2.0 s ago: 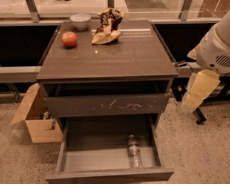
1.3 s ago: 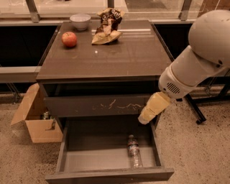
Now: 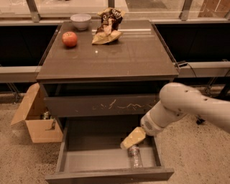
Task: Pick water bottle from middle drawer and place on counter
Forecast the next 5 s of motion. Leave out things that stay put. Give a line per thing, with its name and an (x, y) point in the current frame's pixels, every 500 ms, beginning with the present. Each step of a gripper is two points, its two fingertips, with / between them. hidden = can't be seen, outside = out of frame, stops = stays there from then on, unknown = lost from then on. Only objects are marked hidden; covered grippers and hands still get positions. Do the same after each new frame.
clear plastic water bottle: (134, 153) (134, 153) (134, 153) (134, 153) (134, 153) (134, 153) (132, 153) (130, 153) (131, 151) (135, 148) (142, 145)
robot gripper with yellow fingers: (123, 146)/(147, 124) (120, 147)/(145, 129) (116, 149)/(142, 135) (114, 149)/(141, 140) (113, 149)/(142, 143) (114, 149)/(143, 146) (119, 151)/(140, 148) (123, 153)/(135, 150) (125, 149)/(135, 147) (130, 146)/(137, 142) (137, 143)/(142, 138)

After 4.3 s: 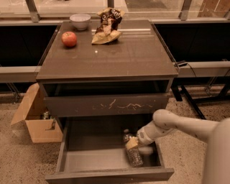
clear plastic water bottle: (132, 149) (139, 146) (142, 144) (143, 142) (145, 137) (145, 136) (145, 126) (145, 95) (147, 77) (150, 65) (153, 41)
robot gripper with yellow fingers: (127, 147)/(135, 143) (135, 144)/(140, 139) (137, 143)/(143, 137) (138, 142)/(143, 135) (139, 139)/(145, 129) (139, 138)/(145, 128) (139, 129)/(146, 118) (139, 98)/(145, 86) (141, 80)/(147, 67) (144, 69)/(150, 55) (147, 47)/(154, 30)

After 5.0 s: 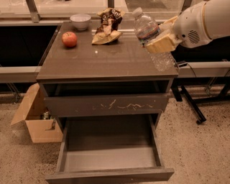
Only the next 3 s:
clear plastic water bottle: (153, 41) (150, 39) (143, 39) (134, 40) (130, 43) (130, 48) (126, 54)
robot gripper with yellow fingers: (147, 47)/(154, 30) (144, 45)/(152, 29) (138, 44)/(143, 30) (130, 44)/(132, 32) (125, 46)/(128, 36) (125, 50)/(129, 41) (123, 55)/(128, 44)

